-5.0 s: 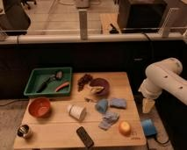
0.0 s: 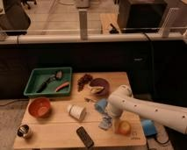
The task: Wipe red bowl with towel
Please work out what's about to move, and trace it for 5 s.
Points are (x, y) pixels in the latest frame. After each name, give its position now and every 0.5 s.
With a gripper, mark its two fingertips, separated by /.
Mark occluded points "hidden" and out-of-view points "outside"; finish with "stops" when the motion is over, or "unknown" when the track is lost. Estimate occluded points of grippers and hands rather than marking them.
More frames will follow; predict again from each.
crumpled grey-blue towel: (109, 121) (105, 120) (102, 119) (98, 118) (95, 117) (91, 116) (88, 115) (84, 114) (81, 113) (77, 112) (74, 111)
robot's right gripper: (113, 127)/(104, 110) (109, 124)/(105, 117) (108, 121)/(107, 120) (105, 120)/(104, 118) (100, 117)/(99, 116) (95, 115)/(93, 112) (91, 114)/(87, 108) (85, 110)/(83, 107) (81, 107)/(80, 105) (77, 106)/(76, 105) (74, 106)/(73, 105)

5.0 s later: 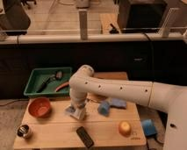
crumpled grey-blue towel: (74, 111) (71, 111) (69, 110) (67, 110) (65, 109) (63, 108) (60, 108) (58, 107) (56, 107) (54, 106) (52, 106)
robot's right gripper: (74, 106)/(73, 105) (70, 105)/(70, 104) (68, 105)/(67, 104) (66, 104)/(65, 103) (64, 104)/(63, 102) (62, 102)/(61, 101) (60, 101)/(59, 100) (59, 100)/(58, 99) (57, 101)/(56, 100) (55, 101)/(54, 100) (53, 101)/(52, 100)

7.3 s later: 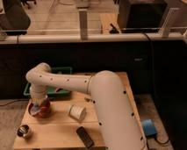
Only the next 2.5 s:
crumpled grey-blue towel: (36, 109) (36, 110) (34, 111) (37, 111) (40, 111) (42, 111)
robot's right gripper: (36, 104)/(34, 103) (35, 106)/(34, 105) (32, 108)/(31, 107) (32, 111)/(31, 110) (39, 111)/(38, 111) (43, 105)/(42, 104)

